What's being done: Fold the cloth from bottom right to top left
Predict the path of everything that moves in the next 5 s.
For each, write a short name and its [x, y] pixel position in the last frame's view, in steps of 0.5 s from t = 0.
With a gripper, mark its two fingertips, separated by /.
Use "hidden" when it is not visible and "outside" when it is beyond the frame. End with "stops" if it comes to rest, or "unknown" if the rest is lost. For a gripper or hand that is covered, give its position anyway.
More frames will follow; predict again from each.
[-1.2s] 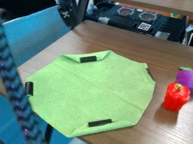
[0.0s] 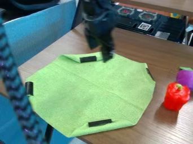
green cloth: [90, 92] [90, 92] [90, 92] [90, 92] [90, 92] [90, 92] [90, 92] [89, 93] [86, 94] [82, 93] [77, 92]
black robot gripper: [92, 49]/[105, 62] [120, 55]/[144, 62] [133, 63]/[157, 65] [138, 69]/[160, 69] [138, 74]/[159, 73] [139, 76]/[155, 77] [143, 77]/[152, 78] [136, 74]/[141, 75] [121, 71]/[125, 71] [100, 70]/[103, 70] [77, 69]/[80, 70]

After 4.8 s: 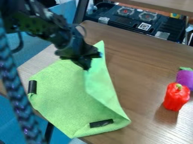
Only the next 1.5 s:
green cloth: [80, 92] [74, 90] [68, 87] [64, 85]
black robot gripper: [85, 70]/[88, 70] [65, 68]/[68, 69] [46, 66]/[49, 67] [36, 69]/[39, 71]

